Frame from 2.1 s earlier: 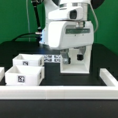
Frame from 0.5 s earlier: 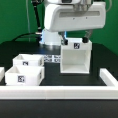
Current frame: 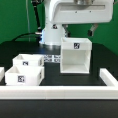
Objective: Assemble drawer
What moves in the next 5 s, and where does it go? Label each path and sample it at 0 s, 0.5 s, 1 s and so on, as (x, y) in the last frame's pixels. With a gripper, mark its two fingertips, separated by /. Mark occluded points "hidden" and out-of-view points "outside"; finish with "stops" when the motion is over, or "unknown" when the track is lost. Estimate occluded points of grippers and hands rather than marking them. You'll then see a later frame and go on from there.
white drawer cabinet frame: (76, 55) (76, 55) (76, 55) (76, 55) (76, 55) (75, 55) (75, 55) (74, 57) (75, 62) (75, 67) (75, 66)
gripper: (70, 37)/(88, 36) (71, 34)/(89, 34) (73, 35)/(91, 35) (78, 38)/(95, 38) (80, 42)/(96, 42) (83, 42)/(93, 42) (88, 42)/(88, 42) (87, 43)/(88, 43) (90, 48)/(91, 48) (92, 52)/(93, 52) (93, 52)/(95, 52)

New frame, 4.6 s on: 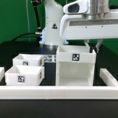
white drawer cabinet frame: (75, 67) (75, 65) (79, 64) (87, 64) (93, 66) (96, 68) (98, 68) (96, 69) stops
gripper: (92, 52)/(93, 52) (94, 52)/(95, 52) (94, 53)/(95, 53) (98, 53)/(98, 53) (100, 54)/(100, 54) (107, 58)/(107, 58) (108, 58)/(109, 59) (103, 55)/(112, 59) (86, 40)/(101, 41) (78, 41)/(98, 41) (72, 43)/(94, 40)

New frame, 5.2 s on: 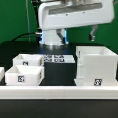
white drawer with knob: (25, 76) (25, 76) (25, 76) (25, 76) (25, 76) (25, 76) (25, 76) (25, 76) (23, 76) (23, 75) (22, 72)
gripper: (63, 43)/(85, 41) (36, 50)/(57, 50) (34, 52)/(55, 52) (29, 63)/(49, 63) (26, 72)/(45, 72) (22, 72)/(41, 71) (25, 77)/(44, 77) (30, 78)/(48, 78) (37, 78)/(41, 78) (38, 78)/(39, 78) (37, 73)/(38, 72)

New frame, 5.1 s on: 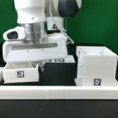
white drawer with knob: (21, 71) (25, 73) (31, 75) (42, 76) (47, 77) (55, 78) (57, 79) (64, 79) (69, 80) (70, 80) (71, 80)
gripper: (37, 73)/(38, 73) (37, 74)/(38, 73) (38, 74)/(39, 74) (43, 74)/(43, 74) (43, 75)/(43, 74) (52, 76)/(52, 75) (55, 76)/(55, 76) (60, 76)/(60, 76) (63, 78)/(63, 77) (63, 78)/(63, 77) (65, 78)/(65, 77)

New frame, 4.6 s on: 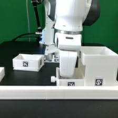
white drawer with knob: (70, 80) (71, 80) (71, 80) (72, 80) (72, 80) (72, 80) (72, 80) (72, 80) (72, 80) (75, 80) (77, 79)
gripper: (63, 78)/(63, 77) (65, 78)/(65, 77) (65, 78)/(65, 75) (65, 69)/(64, 63) (53, 64)/(53, 58) (41, 74)/(41, 66) (39, 77)/(39, 68) (47, 82)/(47, 72) (51, 83)/(51, 75) (58, 83)/(57, 75) (61, 83)/(60, 75)

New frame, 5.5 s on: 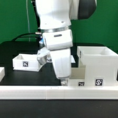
white drawer with knob: (80, 80) (89, 80) (93, 80) stops
gripper: (65, 84)/(63, 76) (71, 84)/(67, 75) (77, 85)/(73, 76) (58, 78)/(57, 71) (43, 61)/(45, 56) (41, 61)/(46, 56) (31, 58)/(44, 54) (27, 55)/(44, 52) (27, 55)/(44, 54) (29, 55)/(46, 55) (33, 56)/(50, 56)

